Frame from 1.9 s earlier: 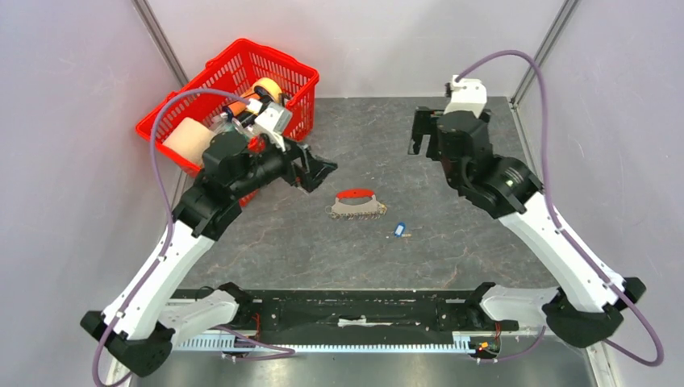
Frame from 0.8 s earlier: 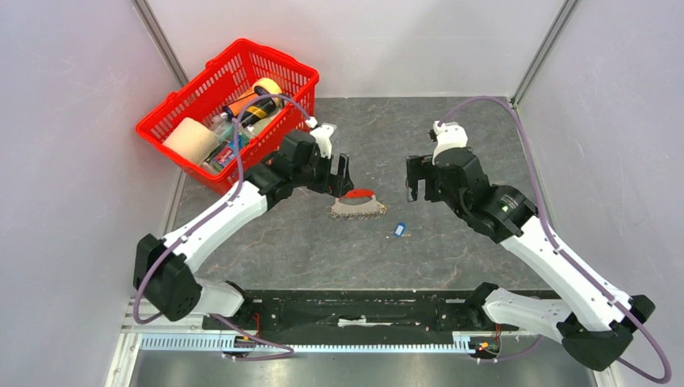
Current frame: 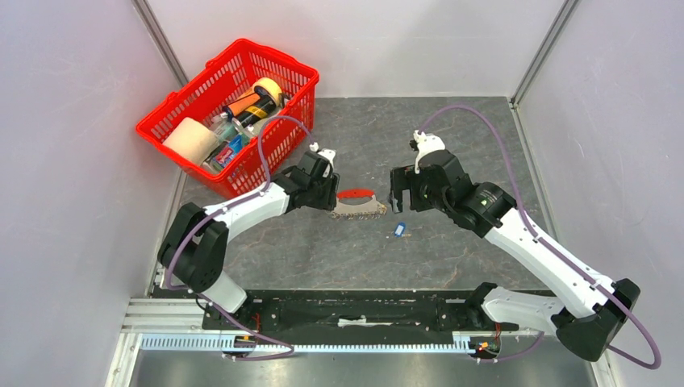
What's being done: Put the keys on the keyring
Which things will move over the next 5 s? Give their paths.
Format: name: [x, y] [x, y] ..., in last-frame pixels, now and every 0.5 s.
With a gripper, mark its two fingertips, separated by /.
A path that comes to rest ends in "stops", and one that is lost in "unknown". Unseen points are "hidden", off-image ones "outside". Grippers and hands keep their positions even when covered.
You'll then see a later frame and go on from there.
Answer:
metal keyring holder with red handle: [357, 204] [357, 204] [356, 204] [356, 204] [356, 204] [357, 203] [359, 201] [358, 207] [354, 221] [342, 240] [344, 250]
robot's left gripper: [322, 201]/[335, 204] [325, 205]/[334, 207] [322, 207]/[331, 209] [323, 206]/[330, 207] [325, 207]/[329, 208] [328, 207]/[328, 207] [335, 200]/[335, 200] [343, 197]/[343, 197] [348, 208]/[348, 208] [347, 223]/[347, 223] [342, 232]/[342, 232]
robot's right gripper: [392, 197]/[423, 191] [388, 204]/[417, 201] [383, 205]/[412, 202] [382, 205]/[410, 202] [382, 207]/[410, 204] [382, 207]/[410, 204] [384, 207]/[412, 203] [384, 209]/[408, 201] [374, 215]/[392, 201] [363, 240]/[372, 220] [354, 236]/[359, 219]

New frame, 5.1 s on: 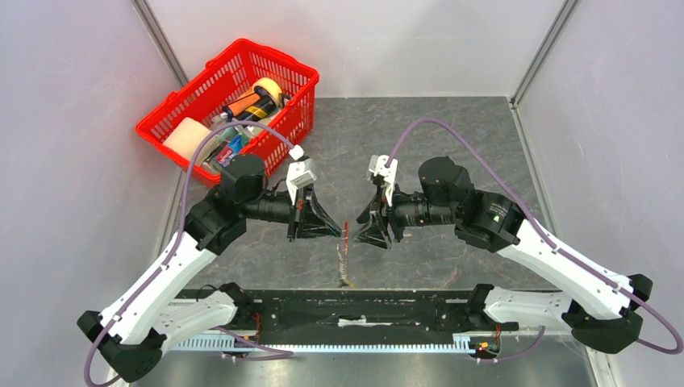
robot's left gripper: [342, 232]/[342, 232] [340, 232]/[340, 232] [340, 233]/[340, 233] [339, 233]/[339, 233] [336, 226]/[336, 226] [340, 217]/[340, 227] [345, 220]/[343, 233] [346, 227]/[345, 231] [345, 230]/[345, 230] [347, 231]/[347, 231] [342, 225]/[342, 225]
robot's right gripper: [353, 238]/[357, 221] [347, 241]/[348, 232] [343, 238]/[343, 235] [343, 236]/[343, 236] [349, 232]/[349, 232] [350, 231]/[350, 231] [350, 230]/[350, 230] [347, 231]/[347, 231] [347, 231]/[347, 231] [357, 238]/[361, 221] [354, 232]/[357, 219]

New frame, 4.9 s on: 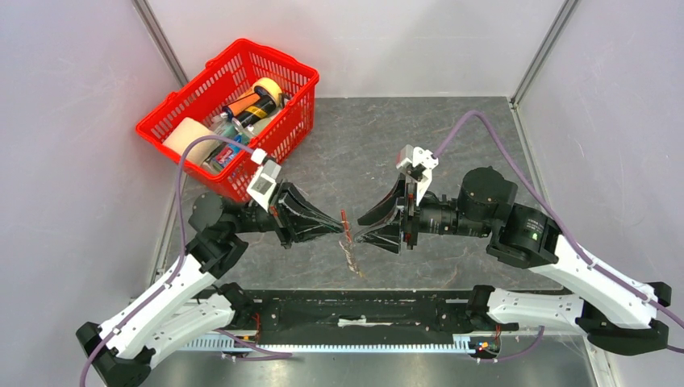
metal keyring holder with red handle: [348, 242] [344, 240] [339, 238] [340, 235] [343, 232] [348, 233] [374, 226] [405, 230] [423, 240] stops
robot's left gripper: [343, 226]/[343, 226] [342, 219]/[342, 219] [337, 216]/[337, 216] [338, 216]/[338, 216] [338, 217]/[338, 217] [338, 218]/[338, 218] [348, 209]/[346, 215] [368, 203]/[371, 206] [373, 224]/[382, 228] [380, 228]/[390, 232] [385, 229]/[392, 232]
robot's right gripper: [355, 235]/[358, 221] [349, 226]/[350, 216] [347, 221]/[349, 213] [343, 217]/[345, 212] [342, 216]/[343, 214] [343, 215]/[343, 215] [379, 210]/[379, 210] [414, 211]/[414, 211] [432, 220]/[432, 220] stops

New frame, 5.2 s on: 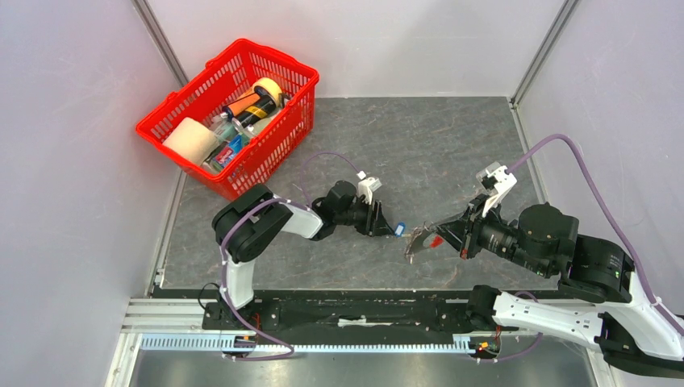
metal keyring holder with red handle: [422, 241] [417, 239] [417, 240] [417, 240] [417, 239] [413, 245] [403, 247] [385, 244] [375, 235] [375, 236] [375, 243]
key with blue tag: [401, 231] [401, 231] [401, 231] [402, 230] [403, 228] [390, 226] [376, 235] [369, 241] stops
robot's left gripper: [388, 229]/[394, 232] [391, 230]/[395, 232] [393, 232]/[396, 233] [395, 234]/[395, 234] [400, 224]/[400, 224] [389, 220]/[389, 220] [375, 226]/[375, 226] [369, 233]/[369, 233] [372, 228]/[372, 228] stops
robot's right gripper: [431, 225]/[431, 225] [430, 226]/[430, 226] [429, 227]/[429, 227] [429, 227]/[429, 227] [428, 227]/[428, 227] [423, 230]/[423, 230] [407, 235]/[407, 235] [392, 228]/[392, 228] [382, 219]/[382, 219] [380, 224]/[380, 224] [380, 228]/[380, 228]

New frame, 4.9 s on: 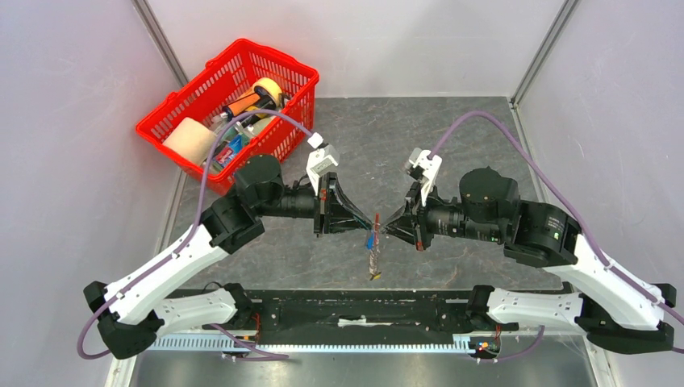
key with blue tag: [370, 239] [373, 236] [377, 234] [377, 237] [374, 246] [375, 239] [364, 235] stops
robot's left gripper: [372, 224]/[372, 224] [373, 224]/[373, 224] [377, 225]/[377, 225] [377, 227]/[377, 228] [375, 222]/[372, 242] [370, 218]/[363, 244] [362, 210]/[354, 238] [362, 211]/[357, 228] [362, 215]/[359, 223] [364, 215]/[364, 217] [366, 217]/[366, 217]
robot's right gripper: [380, 227]/[380, 227] [384, 228]/[384, 228] [387, 229]/[387, 229] [385, 227]/[385, 227] [386, 230]/[386, 230] [386, 227]/[386, 227] [378, 223]/[378, 223] [370, 216]/[370, 216] [370, 214]/[370, 214] [370, 214]/[370, 214] [370, 220]/[371, 215]

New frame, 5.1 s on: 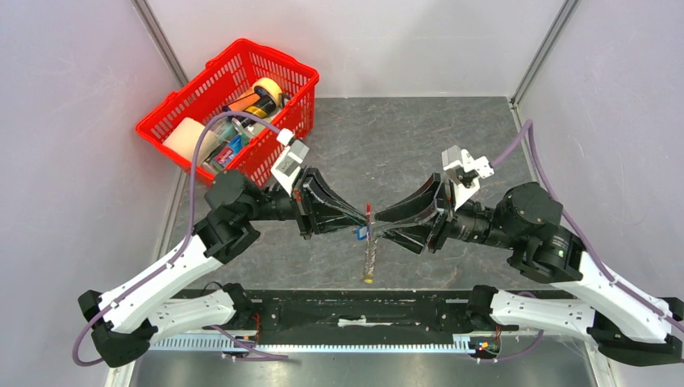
metal keyring holder with red handle: [370, 241] [370, 251] [369, 269] [367, 272] [367, 266] [367, 266] [368, 275] [367, 272] [368, 269] [371, 266] [373, 264]
key with blue tag: [362, 232] [360, 248] [359, 260] [358, 264] [358, 265] [358, 265] [358, 265] [359, 266] [360, 266] [367, 260] [372, 257]
robot's left gripper: [368, 219]/[368, 219] [368, 239]/[368, 239] [364, 254]/[364, 254] [365, 256]/[365, 256] [365, 257]/[365, 257] [365, 257]/[365, 257] [365, 257]/[365, 257] [365, 257]/[365, 257] [367, 257]/[367, 257] [368, 246]/[364, 256] [370, 248]/[369, 249]
robot's right gripper: [374, 229]/[375, 215] [389, 235]/[391, 220] [376, 253]/[378, 240] [370, 253]/[371, 245] [367, 252]/[368, 245] [365, 252]/[366, 247] [364, 252]/[364, 248] [365, 252]/[365, 252] [367, 253]/[367, 253] [372, 245]/[372, 245] [376, 245]/[376, 245]

